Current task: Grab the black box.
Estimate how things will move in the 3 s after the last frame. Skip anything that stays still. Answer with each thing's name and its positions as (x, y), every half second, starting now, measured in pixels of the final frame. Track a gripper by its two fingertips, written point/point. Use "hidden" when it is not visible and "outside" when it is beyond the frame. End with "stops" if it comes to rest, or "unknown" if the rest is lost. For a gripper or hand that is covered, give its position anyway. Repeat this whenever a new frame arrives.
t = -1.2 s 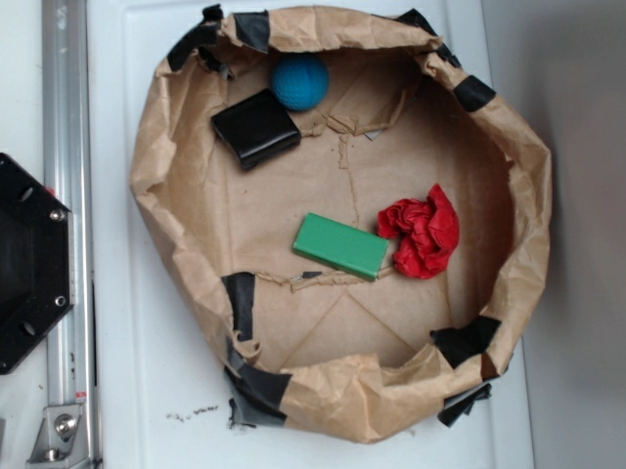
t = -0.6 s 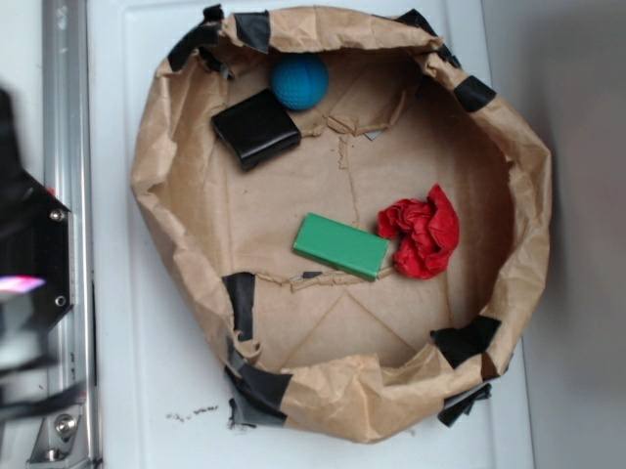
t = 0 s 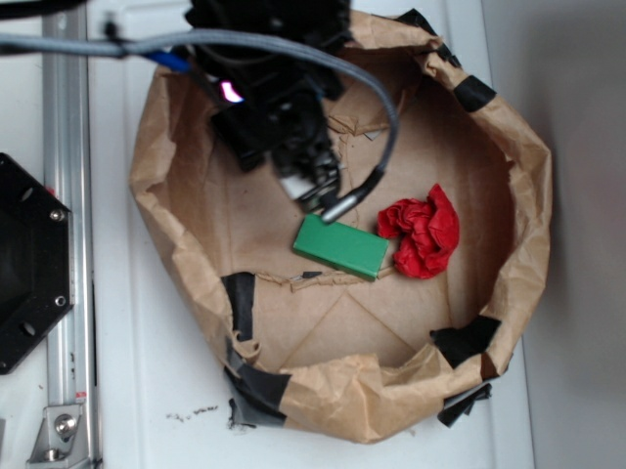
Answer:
black box: (255, 128) hidden (259, 127) (264, 128) (286, 125) hidden hidden
gripper: (305, 191)/(259, 103) (303, 225)/(268, 137) (278, 199)/(235, 120) (296, 187)/(247, 108) (320, 189)/(271, 107) (307, 220)/(275, 136) (291, 288)/(277, 181)

